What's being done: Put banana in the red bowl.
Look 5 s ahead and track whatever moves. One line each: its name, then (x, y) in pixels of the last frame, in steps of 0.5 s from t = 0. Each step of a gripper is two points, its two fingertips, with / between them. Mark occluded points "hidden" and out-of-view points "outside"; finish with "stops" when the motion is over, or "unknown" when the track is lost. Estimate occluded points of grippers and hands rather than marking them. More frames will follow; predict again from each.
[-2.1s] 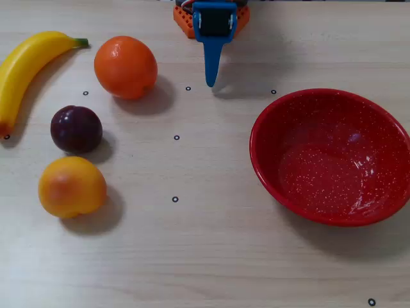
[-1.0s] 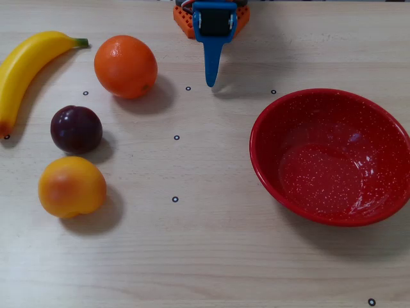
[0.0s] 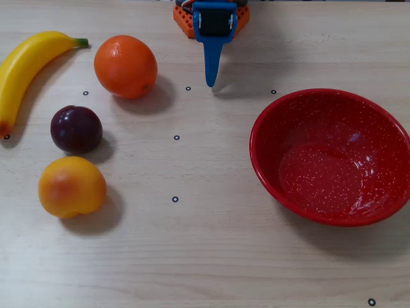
blue robot gripper: (211, 85)/(210, 87) (211, 85)/(210, 87) (207, 76)/(206, 78) (190, 62)/(189, 64) (167, 52)/(164, 54) (138, 46)/(131, 49) (101, 49)/(87, 55) (64, 43)/(35, 55) (41, 27)/(1, 41) (42, 24)/(0, 34) (55, 35)/(0, 38)

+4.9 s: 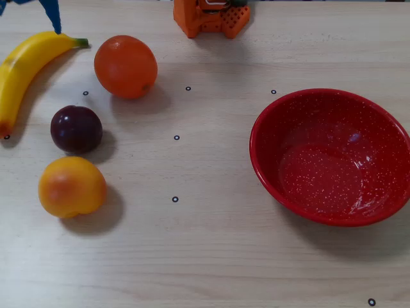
blue robot gripper: (59, 33)/(0, 35) (40, 44)/(0, 49) (41, 53)/(0, 57) (40, 70)/(0, 75) (47, 77)/(0, 82) (50, 82)/(0, 87) (45, 81)/(0, 88) (42, 82)/(6, 90) (42, 82)/(6, 90) (42, 81)/(7, 89) (43, 77)/(6, 86)

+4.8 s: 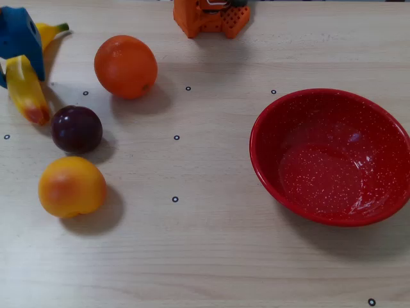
yellow banana: (30, 65) (33, 62) (35, 60) (70, 64) (154, 81) (236, 93) (312, 99) (325, 113) (323, 128) (341, 140) (341, 141)
blue robot gripper: (43, 80)/(8, 88) (44, 72)/(5, 83) (45, 64)/(2, 78) (80, 65)/(43, 84) (165, 79)/(151, 108) (246, 86)/(256, 119) (321, 83)/(358, 110) (326, 97)/(369, 119) (315, 115)/(357, 133) (304, 128)/(346, 143) (303, 128)/(314, 132)

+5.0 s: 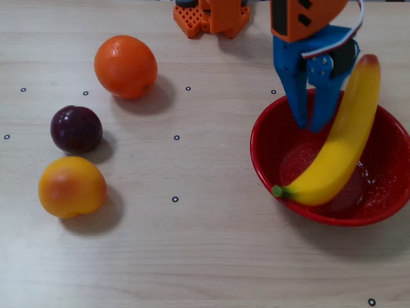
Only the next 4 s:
blue robot gripper: (303, 128)/(314, 132) (274, 98)/(277, 101) (238, 77)/(239, 80) (214, 72)/(214, 74) (212, 83)/(212, 86) stops

